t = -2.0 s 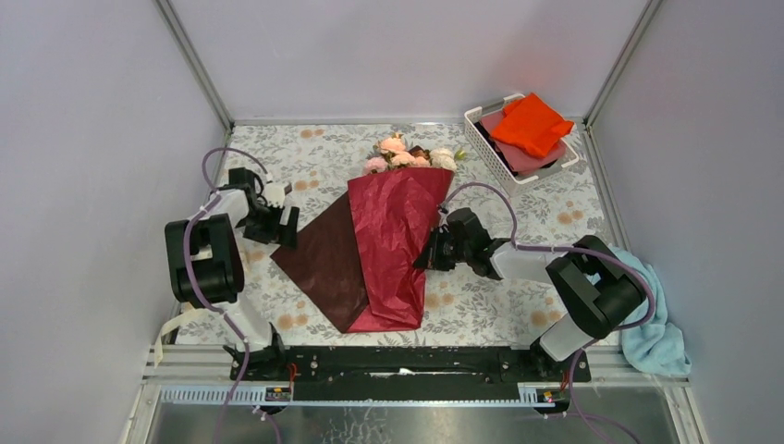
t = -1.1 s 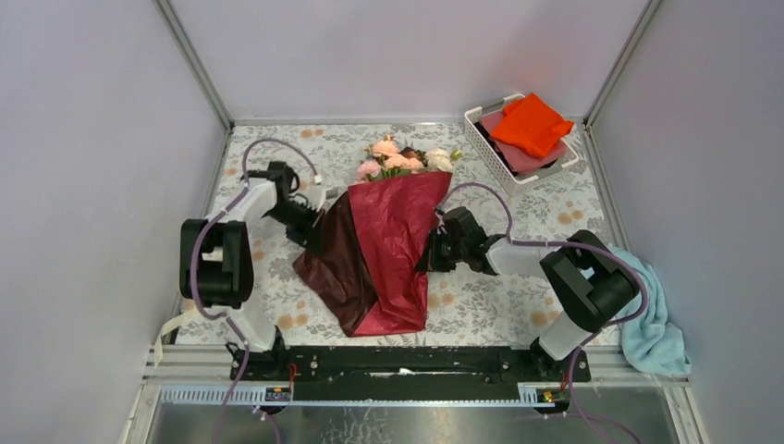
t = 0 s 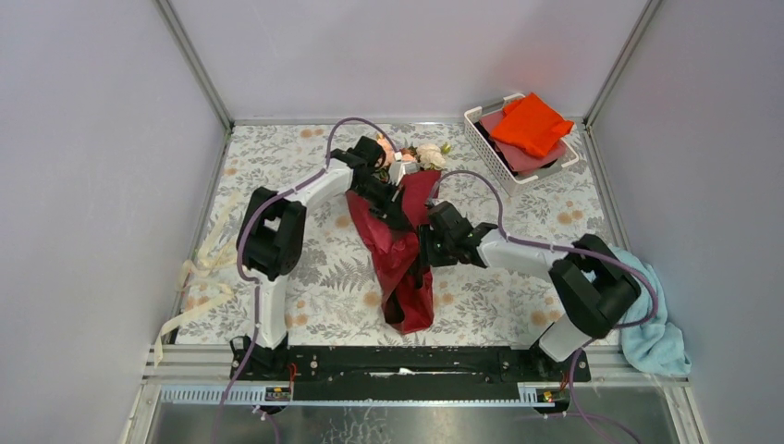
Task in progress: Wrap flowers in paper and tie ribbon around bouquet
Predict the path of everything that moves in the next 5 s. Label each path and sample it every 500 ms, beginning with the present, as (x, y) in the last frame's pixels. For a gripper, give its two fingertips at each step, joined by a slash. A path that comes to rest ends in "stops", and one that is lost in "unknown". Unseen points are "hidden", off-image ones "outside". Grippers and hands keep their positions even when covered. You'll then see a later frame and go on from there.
robot's left gripper: (402, 229)/(402, 229) (388, 228)/(388, 228) (405, 223)/(405, 223) (414, 227)/(414, 227) (415, 231)/(415, 231) (414, 231)/(414, 231) (414, 225)/(415, 226) (419, 173)/(429, 182) (435, 262)/(436, 265) (418, 304)/(418, 309) (416, 328)/(410, 343)
robot's right gripper: (418, 263)/(431, 261) (406, 286)/(406, 286) (392, 294)/(392, 294) (403, 294)/(403, 294) (438, 272)/(449, 273) (419, 253)/(444, 254) (429, 271)/(429, 271) (430, 275)/(430, 275) (428, 275)/(428, 275) stops

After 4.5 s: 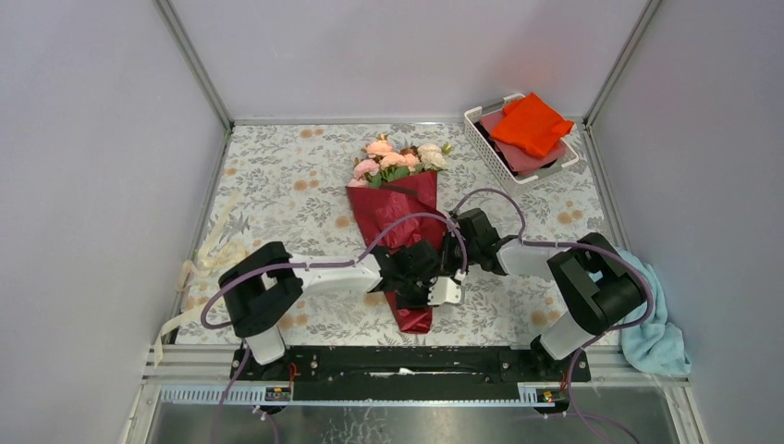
robot's left gripper: (418, 305)/(418, 309) (415, 329)/(409, 345) (419, 282)/(418, 284) (406, 332)/(404, 335) (422, 299)/(421, 307) (423, 312)/(419, 322) (423, 312)/(419, 323) (410, 279)/(404, 306) (247, 214)/(272, 223) (199, 243)/(227, 241) (187, 239)/(208, 235)
robot's right gripper: (429, 272)/(429, 272) (427, 269)/(427, 269) (428, 267)/(428, 267) (427, 270)/(427, 270) (427, 268)/(427, 268) (425, 245)/(449, 249) (412, 226)/(429, 230) (422, 236)/(422, 236) stops

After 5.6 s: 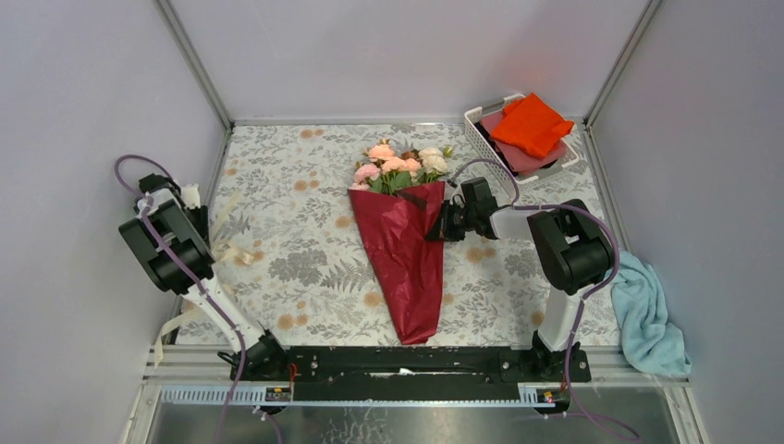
red wrapping paper: (404, 251) (406, 238) (408, 224) (409, 213) (410, 213) (411, 216) (401, 235) (391, 269) (400, 285) (408, 283) (408, 283)
bunch of pink flowers: (398, 170) (396, 163) (393, 156) (391, 150) (392, 151) (394, 151) (396, 158) (400, 172) (403, 179) stops
cream ribbon: (208, 272) (227, 282) (246, 291) (263, 298) (269, 293) (298, 289) (317, 288) stops
light blue towel: (644, 314) (644, 314) (644, 314) (644, 314) (644, 314) (644, 314) (644, 314) (644, 314) (635, 303) (625, 290) (622, 287)
robot's left gripper: (189, 249)/(204, 246) (243, 216)/(243, 216) (395, 276)/(395, 276) (439, 336)/(439, 336) (459, 294)/(451, 305) (462, 286)/(446, 321) (331, 219)/(344, 245) (371, 242)/(379, 266) (414, 268)/(416, 293) stops
robot's right gripper: (427, 238)/(427, 238) (428, 238)/(428, 238) (424, 195)/(424, 195) (423, 192)/(423, 192) (423, 193)/(423, 193) (424, 196)/(424, 196) (406, 198)/(406, 198) (400, 261)/(400, 261) (431, 259)/(450, 263) (473, 298)/(496, 303) (466, 327)/(492, 332)

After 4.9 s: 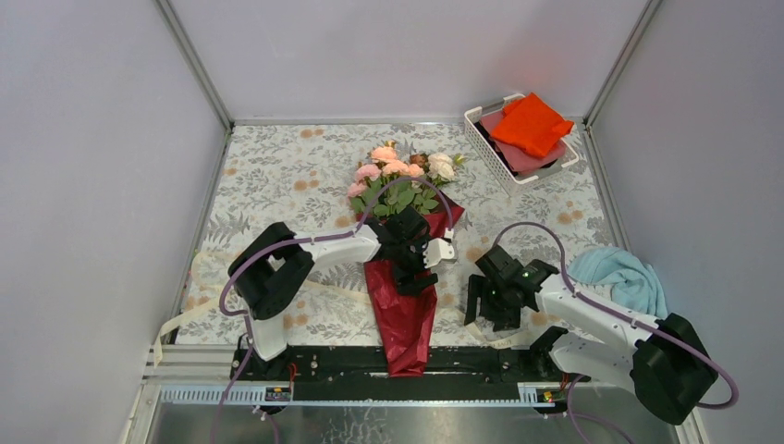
cream ribbon: (317, 288) (317, 288) (333, 297) (360, 286) (386, 275) (404, 269) (405, 270) (407, 272) (405, 272) (398, 270) (397, 270)
light blue towel: (622, 287) (619, 283) (625, 289) (623, 293) (622, 297) (624, 301) (631, 305) (638, 310) stops
robot's left gripper: (414, 269)/(417, 294) (413, 268)/(417, 294) (414, 264)/(419, 290) (431, 259)/(433, 288) (431, 284)/(428, 314) stops
robot's right gripper: (466, 323)/(492, 328) (481, 335)/(484, 336) (497, 255)/(497, 255) (509, 184)/(509, 184) (511, 152)/(511, 152) (530, 126)/(530, 126) (531, 82)/(531, 82) (330, 212)/(330, 212) (363, 200)/(384, 184) (391, 241)/(402, 231) (389, 263)/(397, 251)

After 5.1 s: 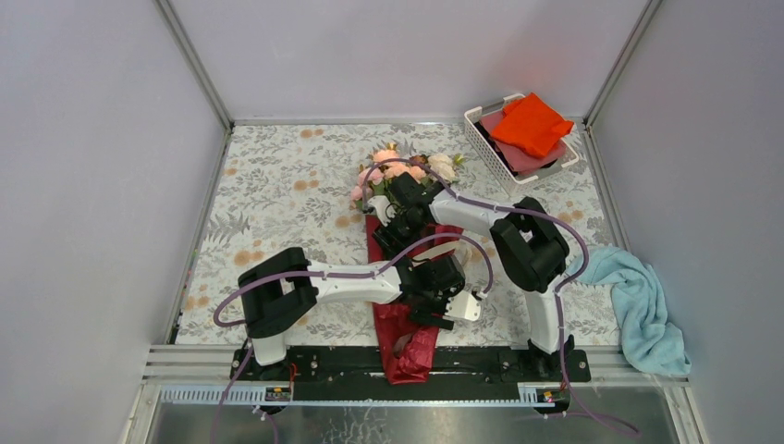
cream ribbon: (397, 270) (397, 270) (391, 270) (365, 272) stops
robot's left gripper: (434, 285)/(427, 315) (436, 284)/(429, 315) (447, 280)/(436, 315) (335, 236)/(339, 268) (303, 285)/(311, 309) (307, 306)/(309, 310) (344, 251)/(344, 251) (385, 218)/(385, 218) (400, 214)/(408, 226) (366, 172)/(382, 199) (380, 250)/(383, 273)
robot's right gripper: (389, 268)/(397, 256) (394, 262)/(394, 262) (395, 261)/(395, 261) (394, 262)/(394, 261) (394, 262)/(394, 261) (394, 261)/(395, 261) (394, 262)/(394, 261) (402, 265)/(405, 263) (409, 272)/(409, 272) (407, 268)/(407, 268) (408, 265)/(408, 265)

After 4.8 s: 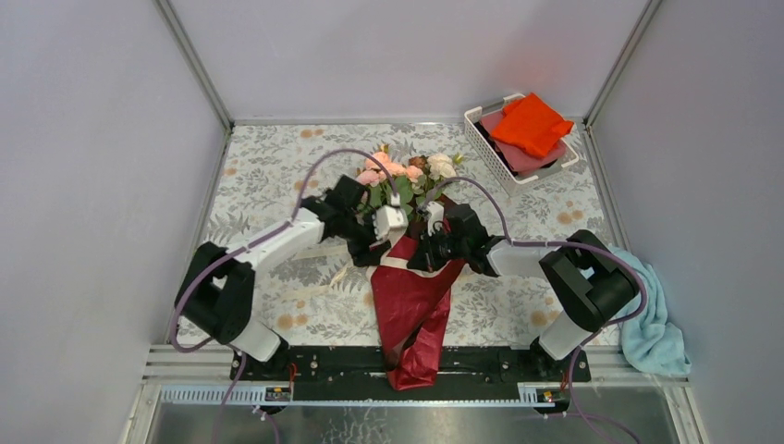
cream ribbon: (364, 267) (363, 268) (362, 267) (366, 262) (369, 264) (376, 258) (376, 254) (377, 259) (377, 263) (374, 261) (370, 258)
light blue towel: (644, 313) (644, 313) (640, 308) (622, 289) (631, 303) (631, 303) (631, 303) (627, 297) (622, 290) (630, 298) (639, 307)
robot's left gripper: (375, 242)/(380, 263) (383, 254)/(385, 269) (392, 257)/(392, 257) (402, 256)/(402, 256) (408, 269)/(408, 269) (405, 250)/(405, 250) (402, 238)/(402, 238) (416, 236)/(416, 236) (426, 283)/(426, 283) (395, 240)/(395, 240) (396, 231)/(396, 231)
robot's right gripper: (408, 265)/(408, 265) (409, 263)/(409, 263) (417, 259)/(420, 256) (421, 296)/(422, 295) (430, 293)/(430, 293) (431, 290)/(431, 290) (428, 283)/(429, 282) (413, 259)/(416, 257) (424, 260)/(429, 257) (429, 268)/(435, 264) (402, 267)/(410, 259)

